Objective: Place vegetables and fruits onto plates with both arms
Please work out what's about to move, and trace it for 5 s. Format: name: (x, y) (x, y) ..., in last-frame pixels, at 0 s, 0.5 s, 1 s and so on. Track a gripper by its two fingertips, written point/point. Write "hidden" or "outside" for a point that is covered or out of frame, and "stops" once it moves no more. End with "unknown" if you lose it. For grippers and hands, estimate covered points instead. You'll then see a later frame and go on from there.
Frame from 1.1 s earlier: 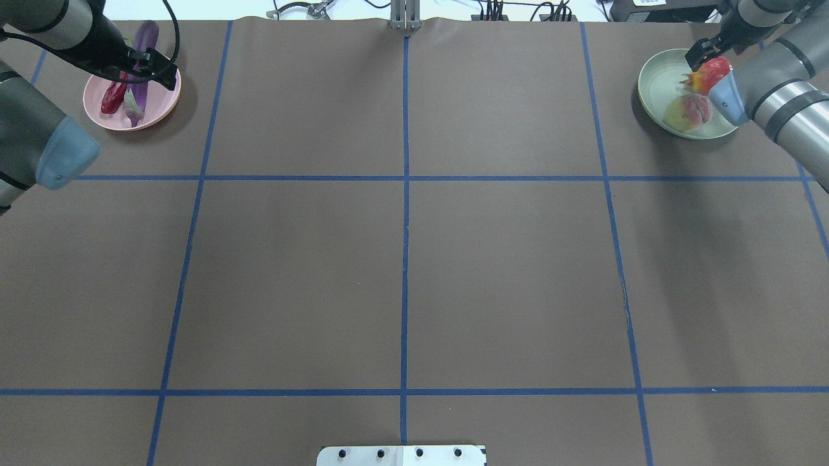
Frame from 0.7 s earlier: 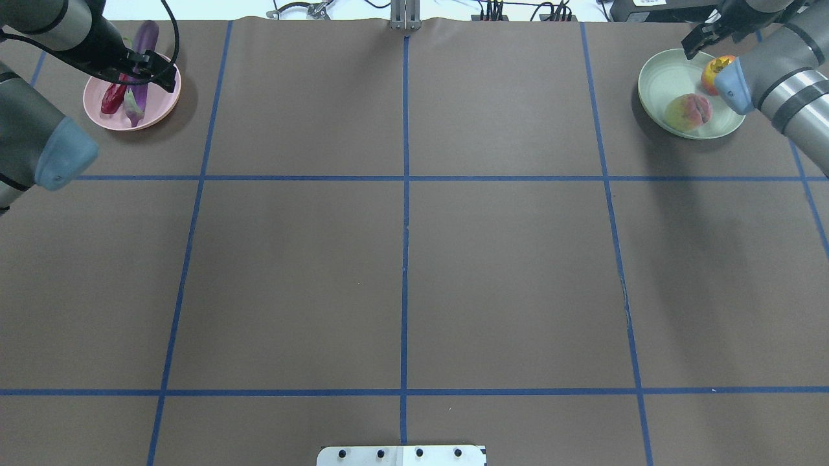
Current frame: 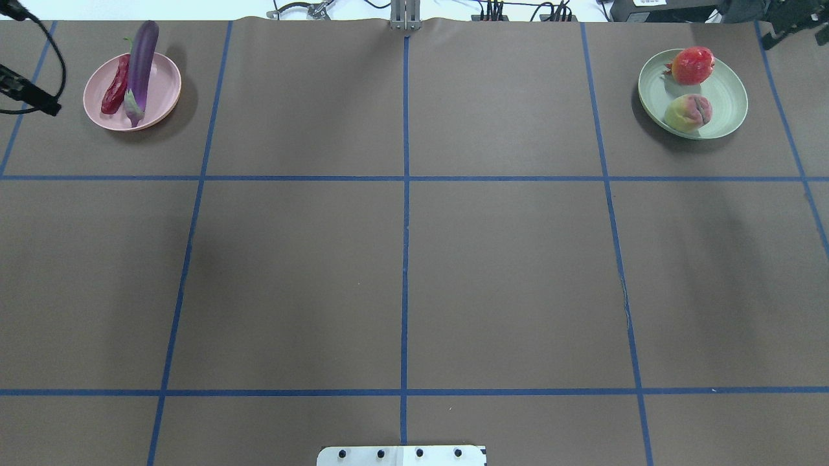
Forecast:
robot's left gripper: (13, 86)/(62, 111) outside outside outside outside outside outside outside outside outside outside
robot's right gripper: (762, 47)/(812, 43) outside outside outside outside outside outside outside outside stops

